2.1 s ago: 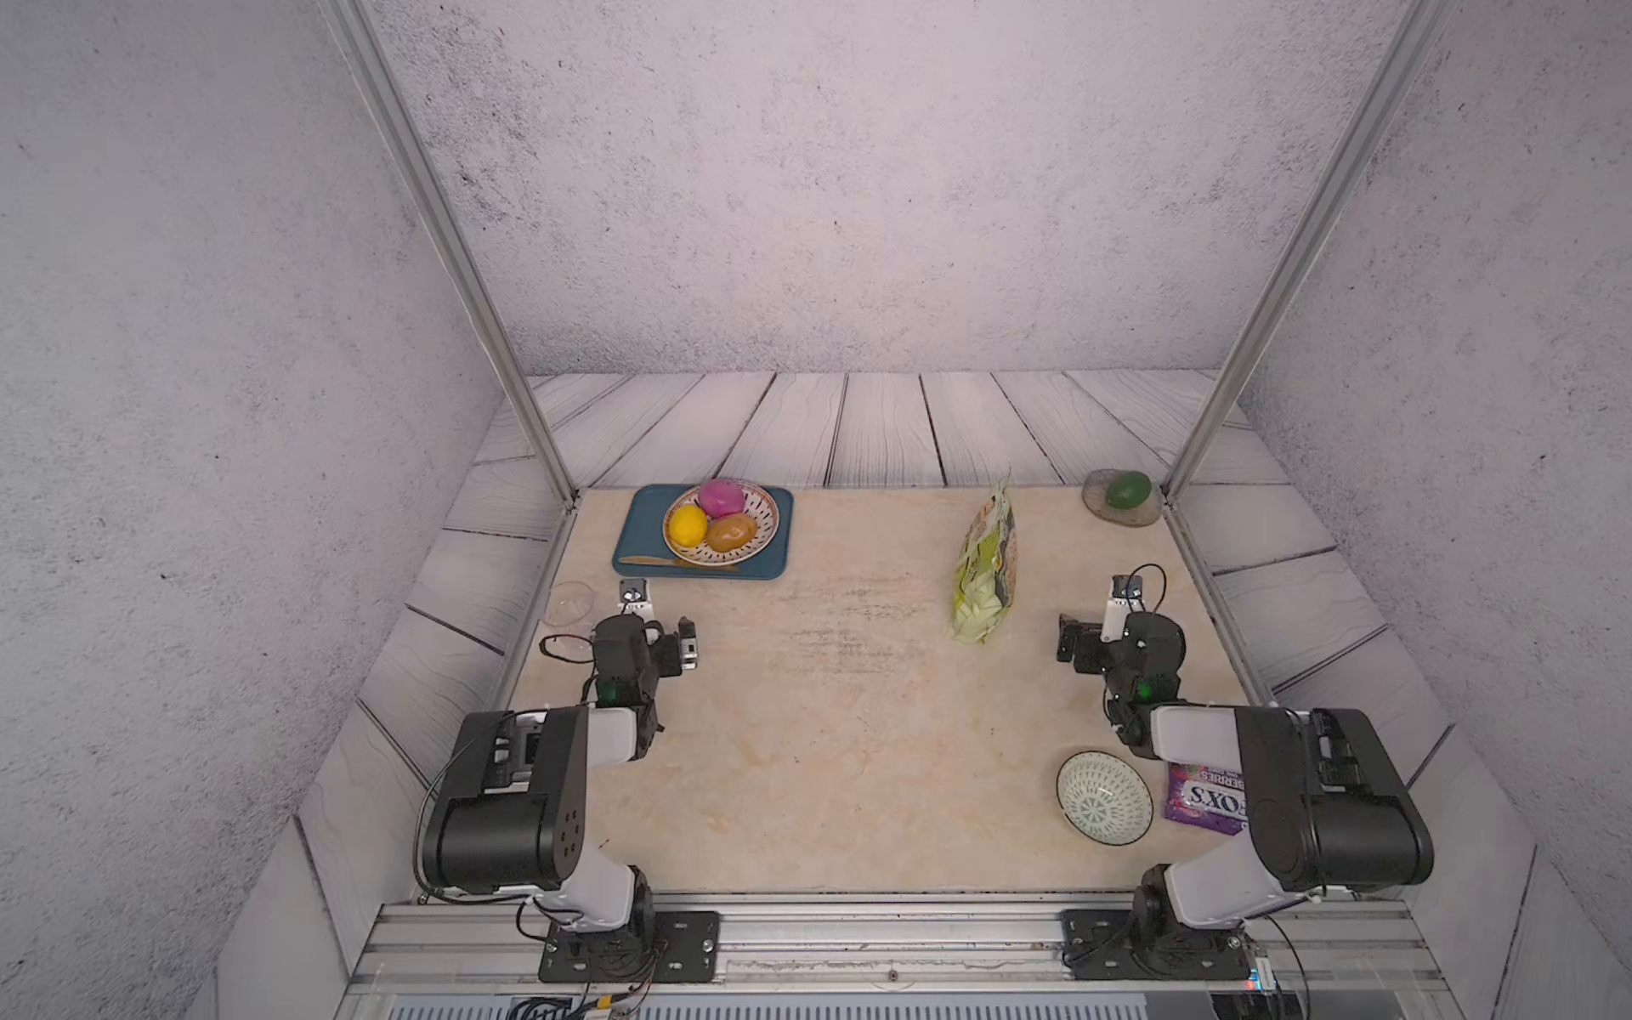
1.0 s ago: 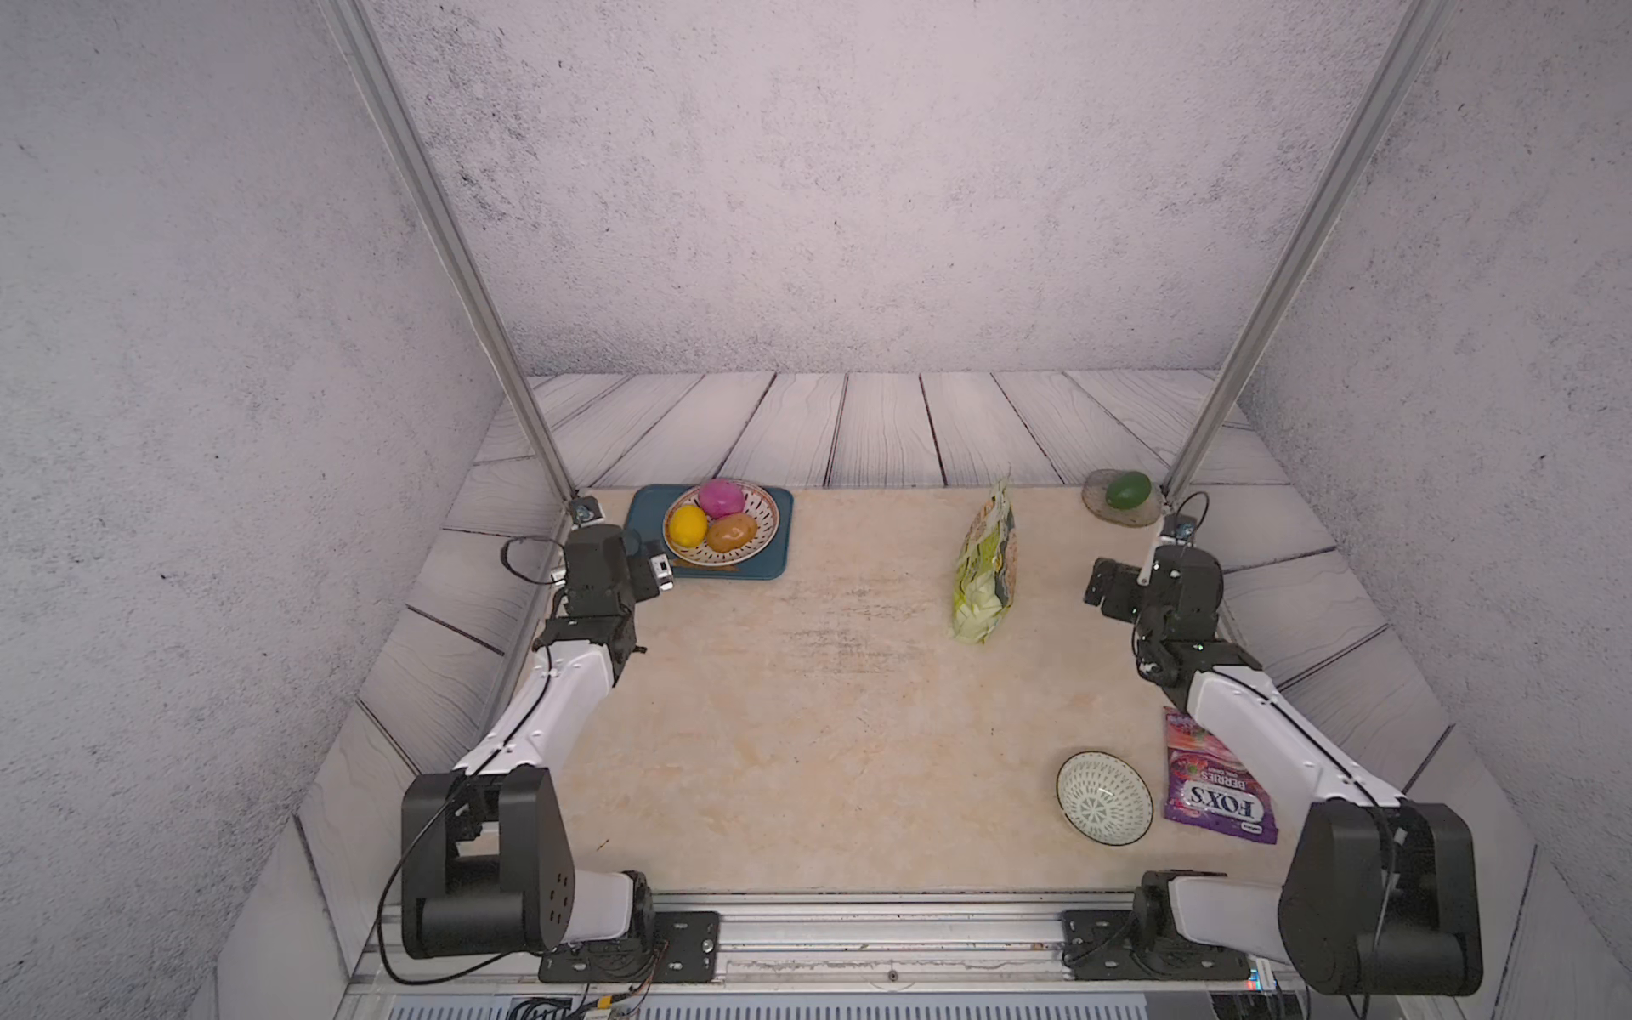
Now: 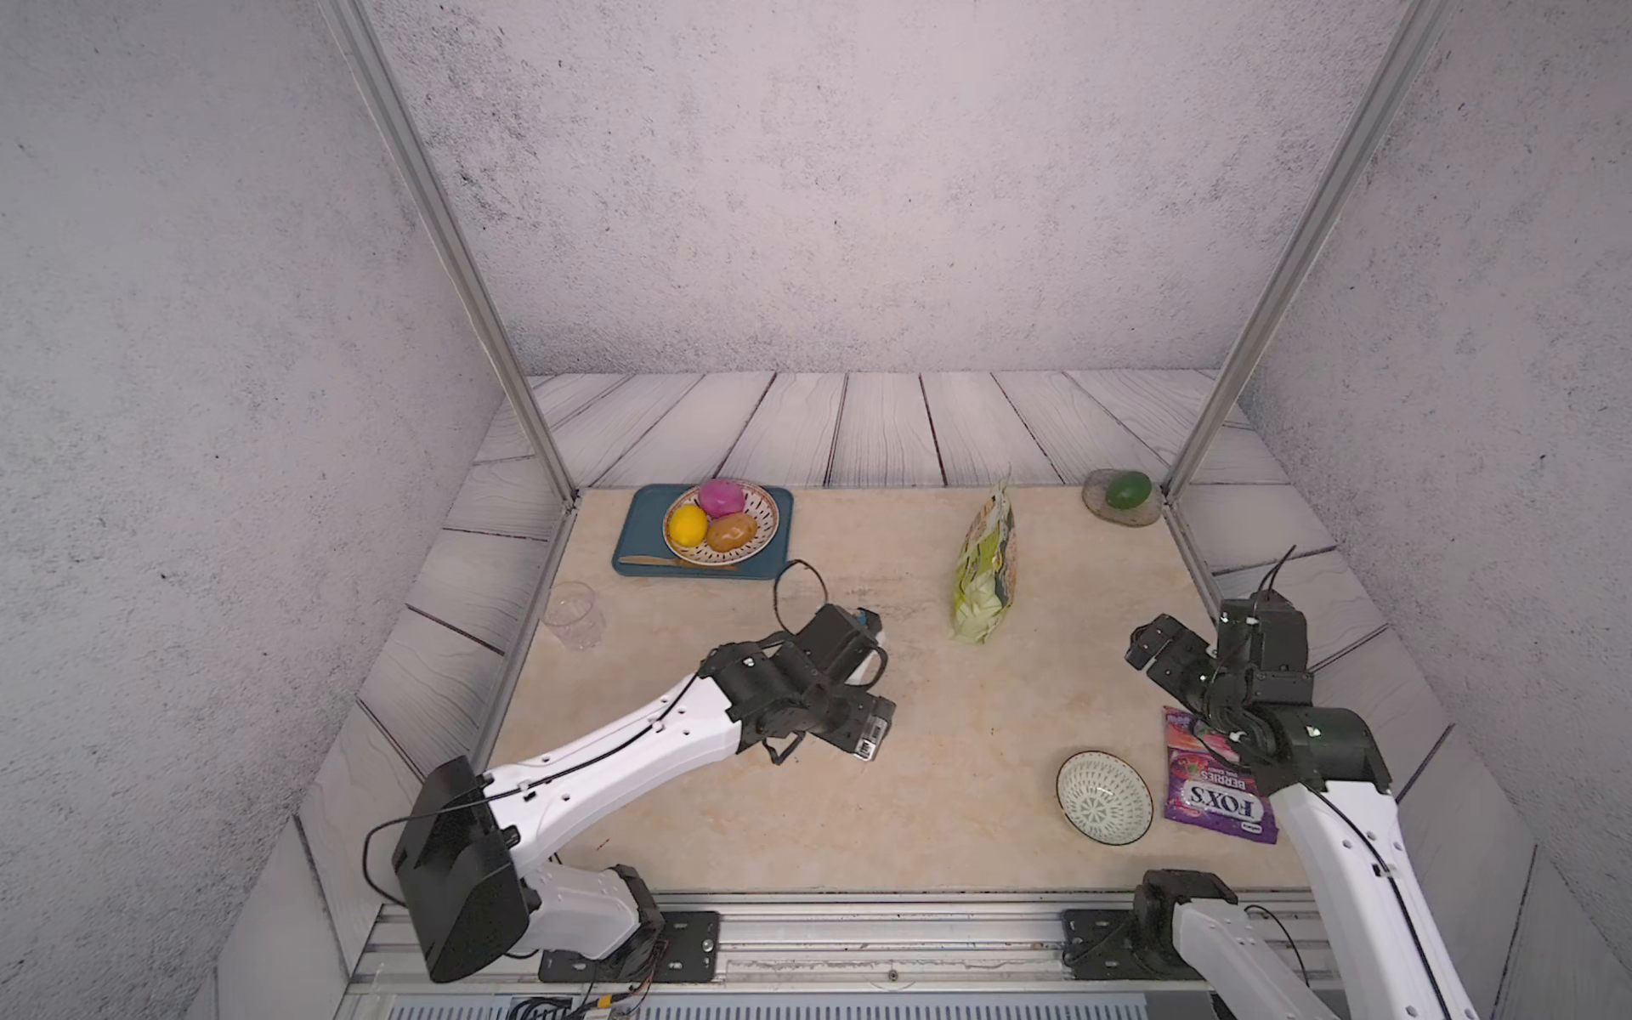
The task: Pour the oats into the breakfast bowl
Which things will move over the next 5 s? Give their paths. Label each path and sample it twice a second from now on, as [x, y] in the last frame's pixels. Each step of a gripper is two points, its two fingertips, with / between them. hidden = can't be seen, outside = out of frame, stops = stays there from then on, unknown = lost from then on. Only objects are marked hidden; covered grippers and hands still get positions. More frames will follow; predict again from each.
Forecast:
white patterned breakfast bowl: [1104, 796] [1104, 796] [1104, 796] [1102, 796] [1089, 796] [1040, 766] [844, 620] [850, 674] [852, 690] [849, 700] [849, 704]
robot's left gripper: [832, 701]/[886, 727] [959, 717]/[1010, 752] [1034, 766]/[1079, 802] [1040, 775]/[1069, 800] [1062, 776]/[1066, 779] [1023, 734]/[1027, 737] [804, 619]/[809, 619] [813, 681]/[817, 681] [814, 700]/[818, 700] [794, 713]/[821, 710] [788, 629]/[845, 619]
robot's right gripper: [1140, 635]/[1204, 685] [1178, 633]/[1238, 692] [1235, 639]/[1296, 710] [1243, 653]/[1306, 726] [1241, 670]/[1303, 746] [1223, 665]/[1289, 737] [1108, 605]/[1174, 648] [1028, 540]/[1086, 565] [984, 527]/[1037, 544] [998, 533]/[1012, 536] [1006, 547]/[1008, 547]

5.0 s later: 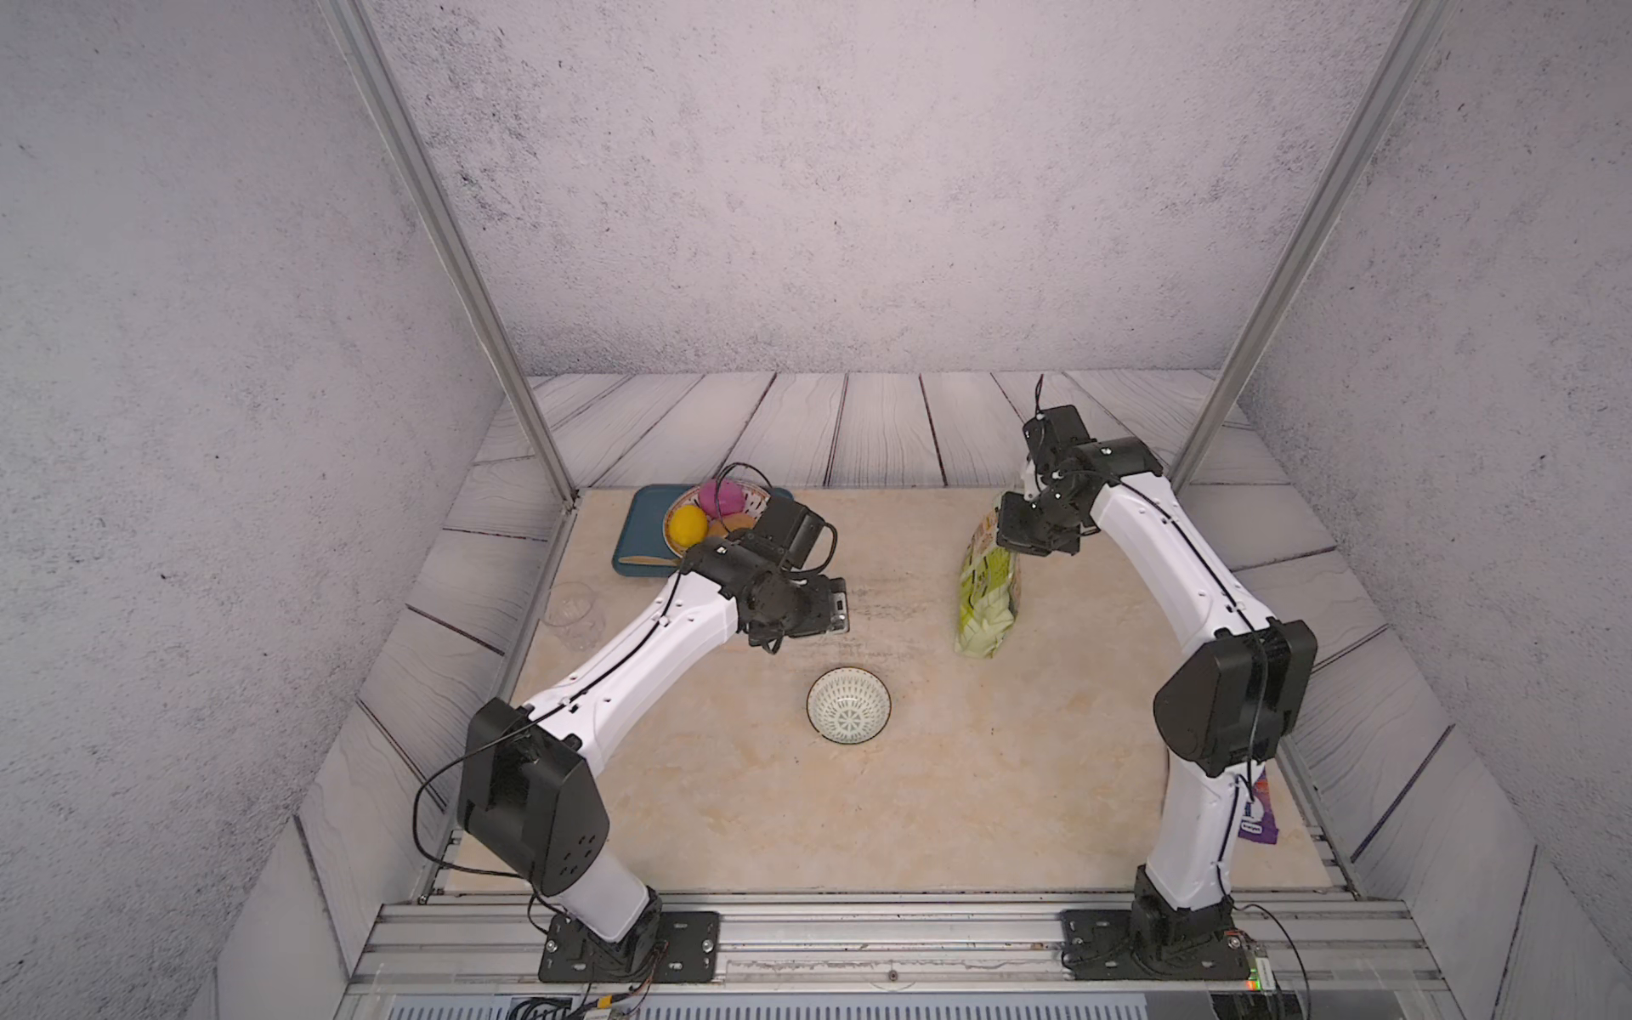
green bag of oats: [987, 586] [1002, 622] [995, 631] [988, 640] [980, 650] stops
robot's left gripper: [788, 629]/[845, 619] [847, 606]/[893, 593] [879, 608]/[925, 596] [874, 610]/[921, 598] [862, 606]/[907, 594] [879, 610]/[917, 601] [904, 619]/[942, 611] stops
robot's right gripper: [1006, 547]/[1008, 547] [1013, 605]/[1015, 606] [1039, 591]/[1080, 605] [1017, 593]/[1019, 593] [985, 626]/[987, 626] [1029, 606]/[1052, 615] [1007, 625]/[1018, 631] stops

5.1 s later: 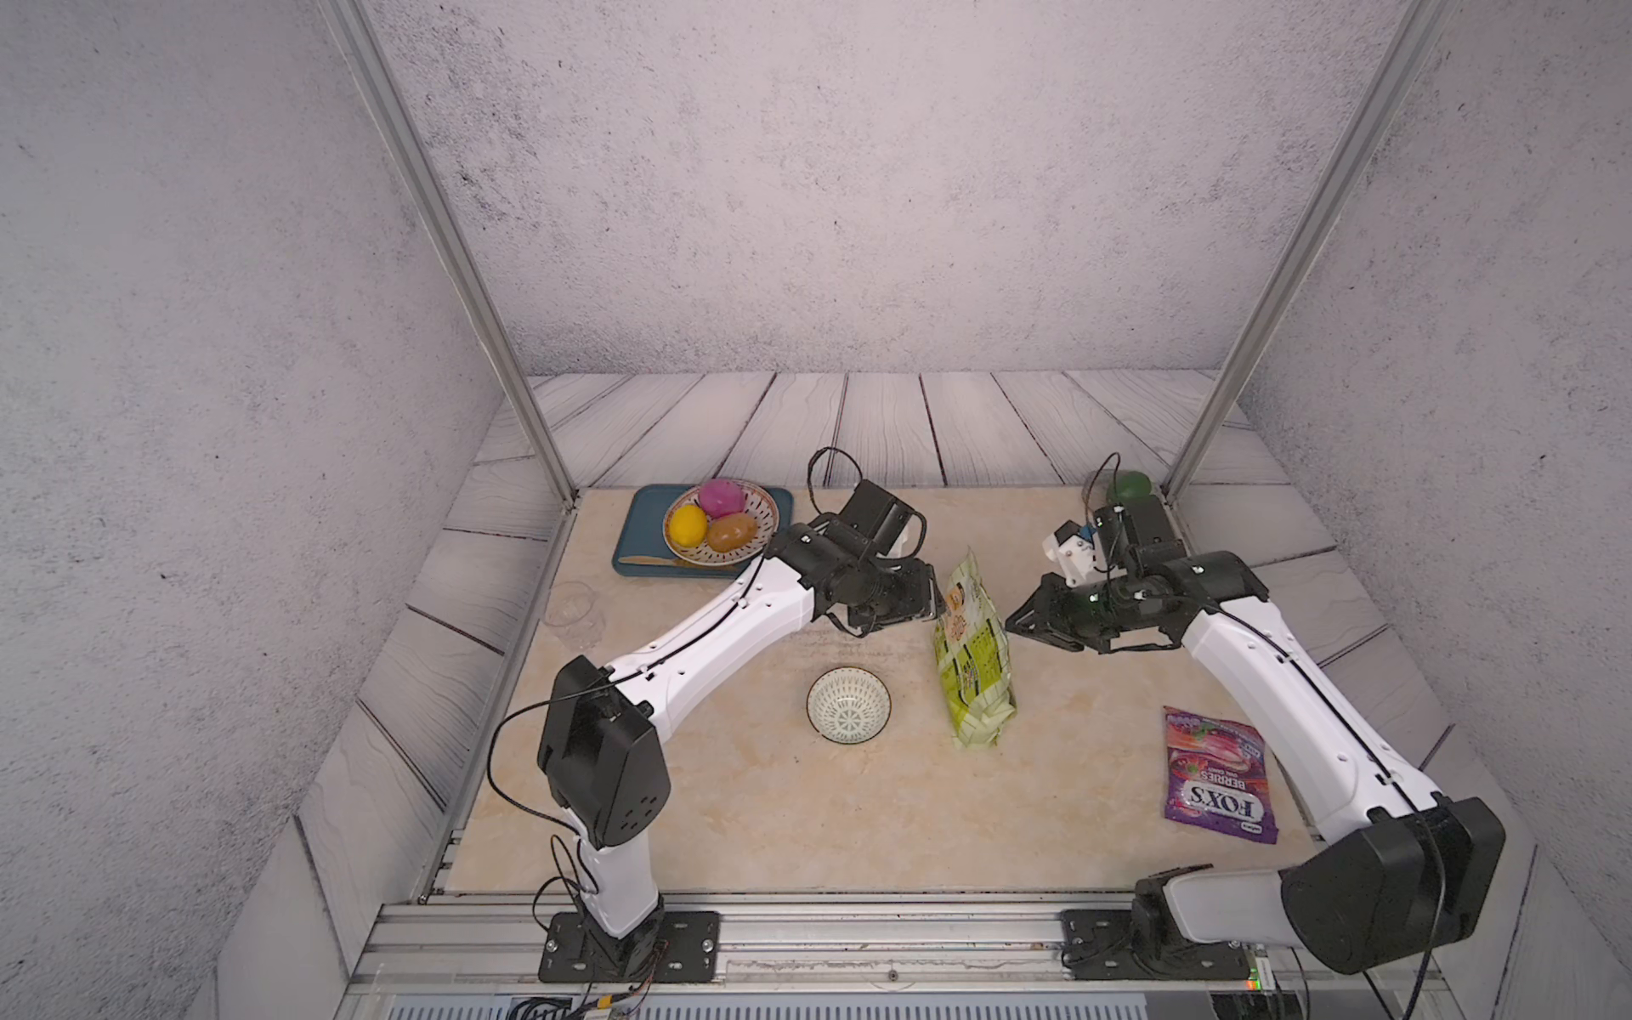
robot's left gripper: [907, 616]/[945, 608] [908, 617]/[945, 609] [909, 617]/[945, 609] [909, 616]/[946, 608] [928, 610]/[962, 601] [953, 616]/[973, 610] [964, 621]/[974, 619] [971, 622]/[980, 620] [986, 620]/[987, 620] [945, 617]/[946, 616] [969, 611]/[970, 611]
robot's right gripper: [1008, 626]/[1017, 630] [1005, 626]/[1013, 629] [1001, 627]/[1007, 629] [994, 635]/[1001, 637] [979, 635]/[981, 635] [976, 636]/[978, 636] [978, 634]/[980, 635] [984, 635]/[985, 635] [991, 636]/[992, 636] [1039, 623]/[1041, 624] [983, 612]/[999, 619]

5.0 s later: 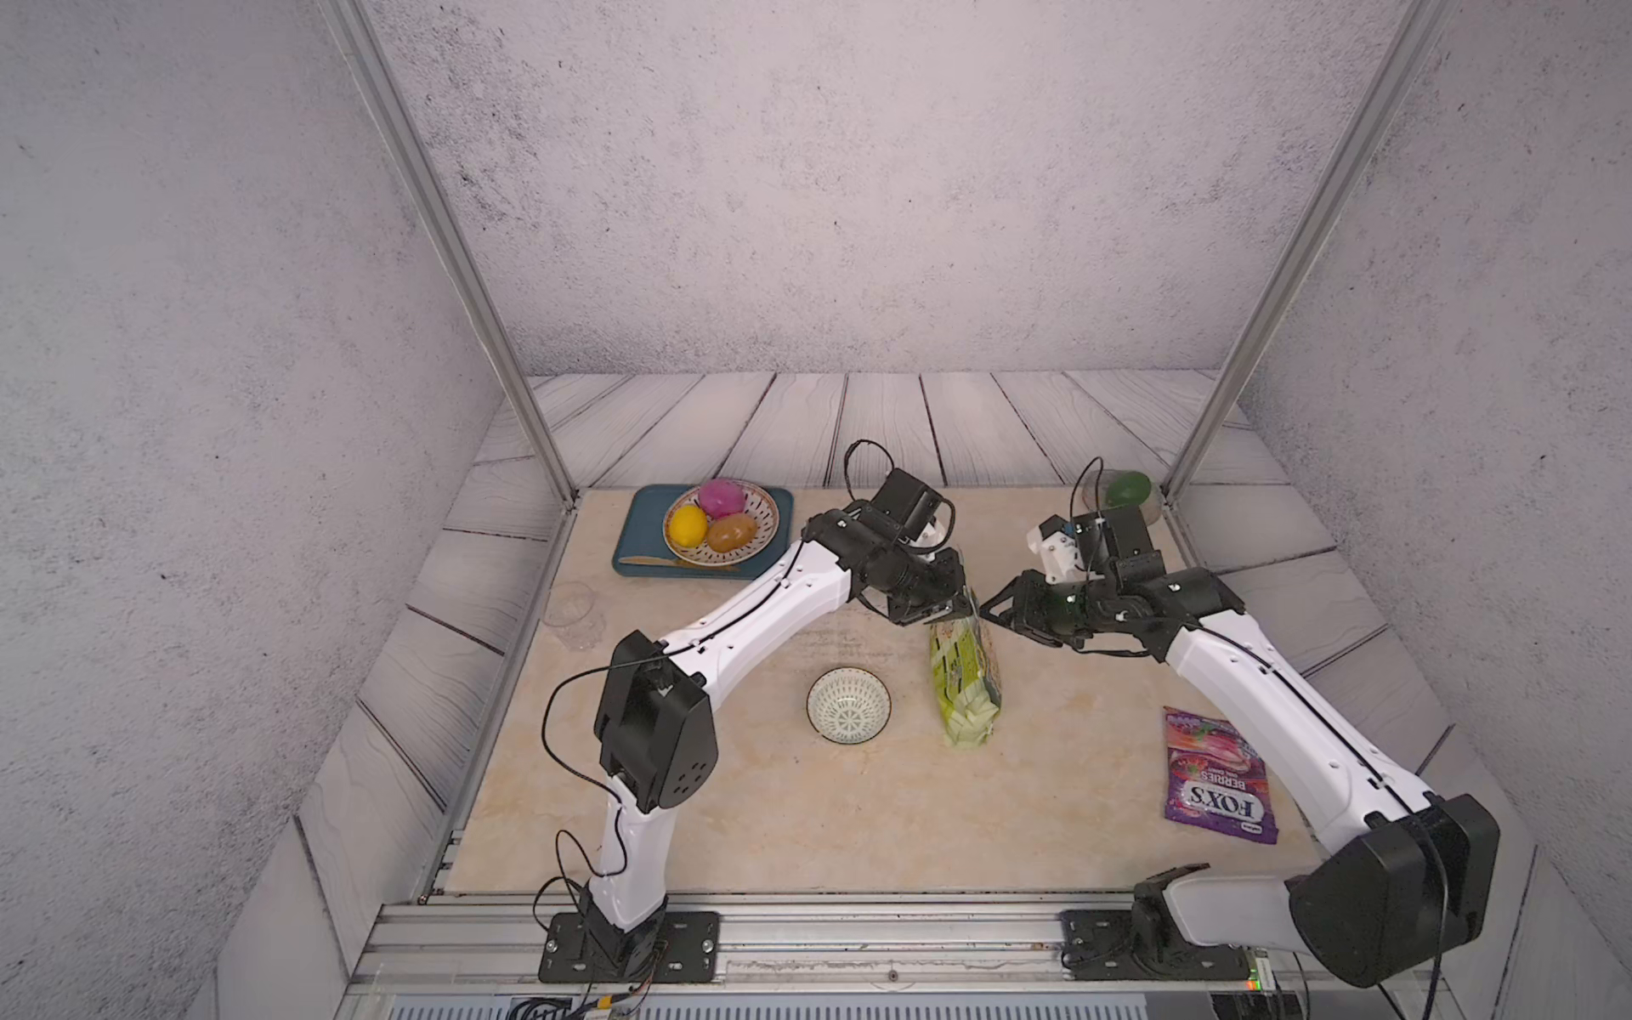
robot's left gripper: [969, 611]/[970, 611] [975, 613]/[976, 613] [976, 613]/[977, 612] [976, 613]/[977, 612] [977, 614]/[978, 613] [970, 615]/[971, 614] [933, 612]/[934, 611] [970, 607]/[971, 606] stops
robot's right gripper: [983, 612]/[999, 619] [982, 605]/[998, 614] [980, 600]/[992, 606] [981, 600]/[994, 605] [976, 595]/[985, 598] [984, 597]/[985, 597] [1007, 599]/[1009, 600] [969, 582]/[981, 587] [971, 599]/[980, 603] stops

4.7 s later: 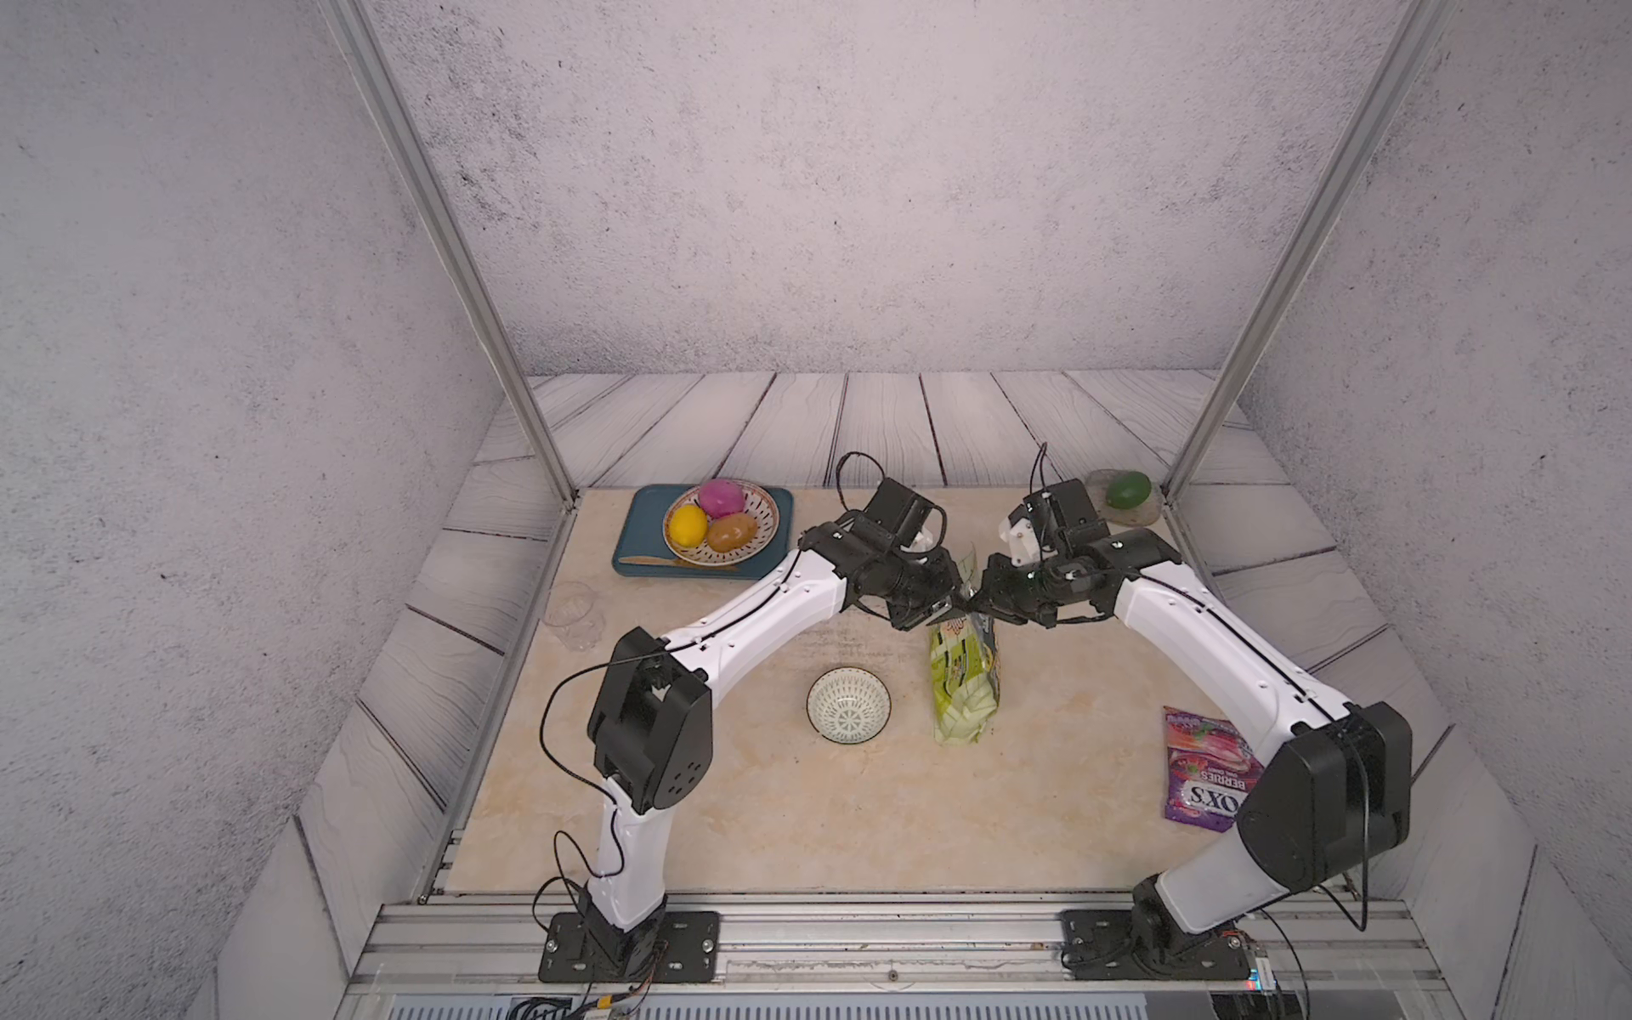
robot's left gripper: [970, 611]/[971, 610] [971, 613]/[972, 612] [967, 605]/[968, 605] [954, 579]/[955, 579] [946, 571]/[947, 570] [951, 565]/[951, 564] [940, 575]/[958, 564] [908, 568]/[953, 557] [905, 586]/[938, 580] [915, 586]/[916, 585] [917, 585]/[918, 585]
robot's right gripper: [970, 606]/[971, 607] [986, 609]/[988, 609] [1028, 611]/[1031, 610] [1036, 580]/[1038, 580] [1013, 537]/[1023, 540] [993, 596]/[1039, 612] [1009, 596]/[1014, 598] [994, 586]/[995, 586] [980, 579]/[982, 579] [978, 564]/[980, 564] [979, 543]/[1021, 548]

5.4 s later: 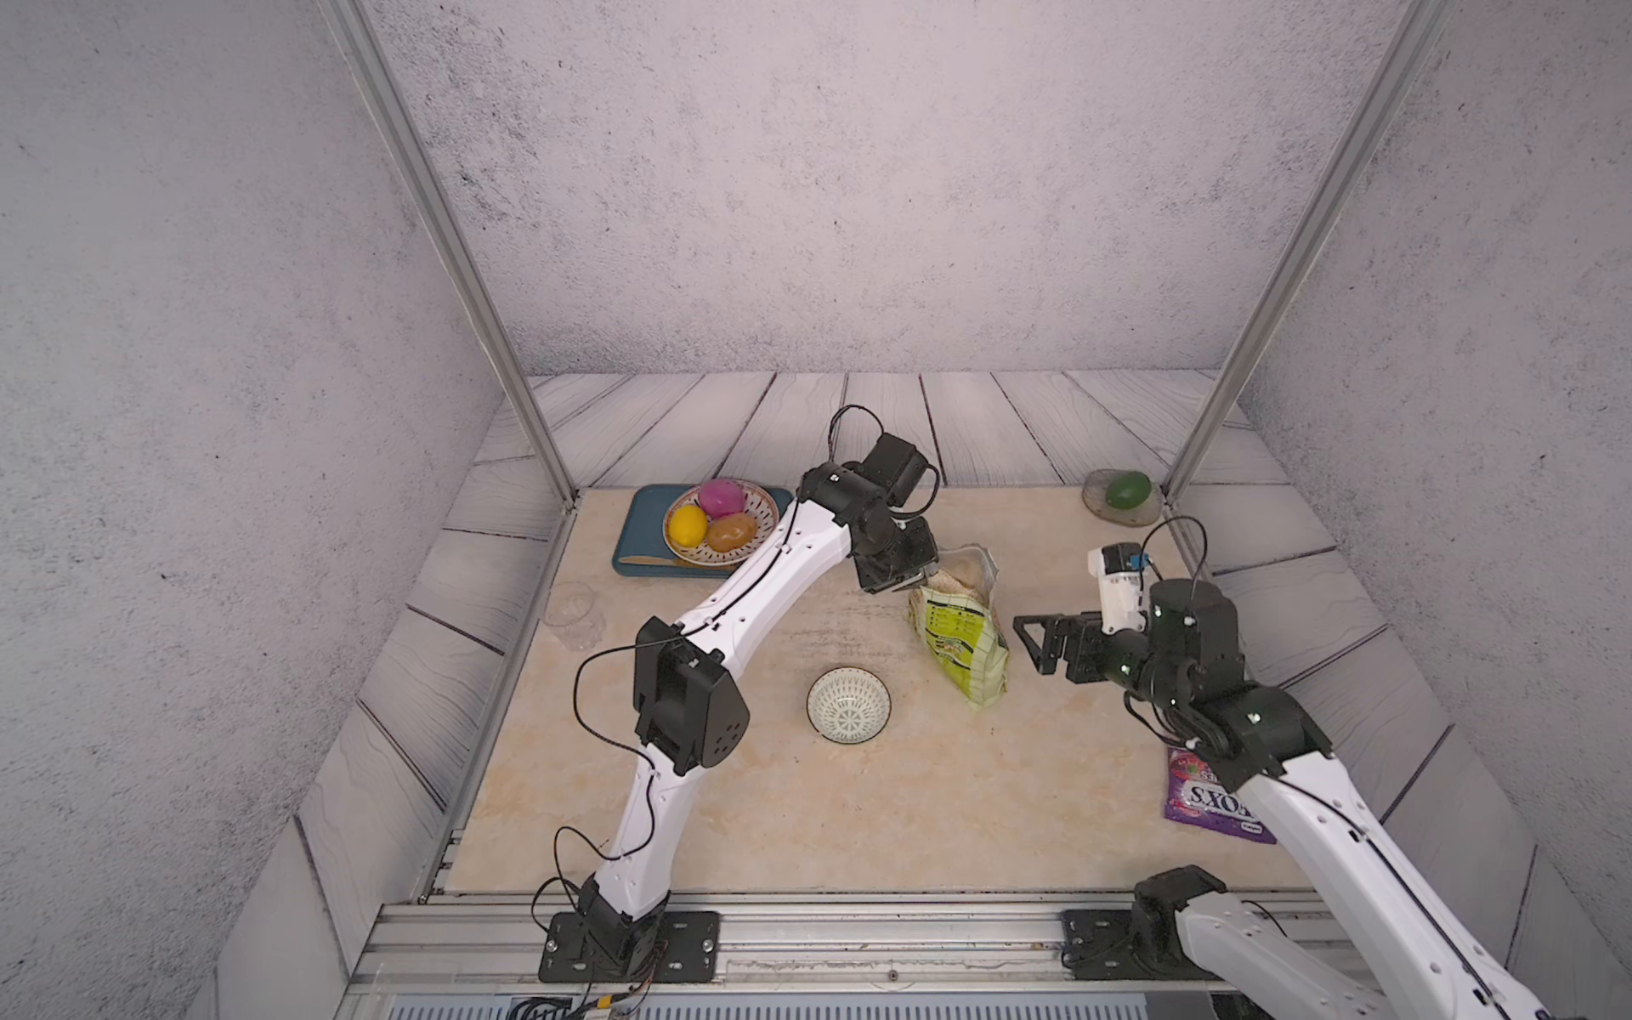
green bag of oats: [959, 627] [943, 624] [935, 621] [926, 615] [921, 610] [924, 610] [939, 634] [946, 661] stops
robot's left gripper: [923, 582]/[924, 581] [909, 573]/[910, 572] [906, 573]/[907, 573] [893, 583]/[894, 583] [865, 575]/[870, 572] [792, 549]/[827, 539] [759, 601]/[792, 589] [770, 645]/[800, 633] [784, 662]/[811, 651] [788, 677]/[812, 666] [799, 679]/[823, 666]
robot's right gripper: [1015, 623]/[1076, 620] [956, 690]/[1013, 679] [926, 686]/[983, 676] [916, 663]/[970, 651] [935, 644]/[950, 639] [969, 656]/[984, 648] [1005, 668]/[1018, 655] [1023, 686]/[1030, 669] [1004, 671]/[1009, 653] [990, 665]/[992, 648] [983, 657]/[985, 641]

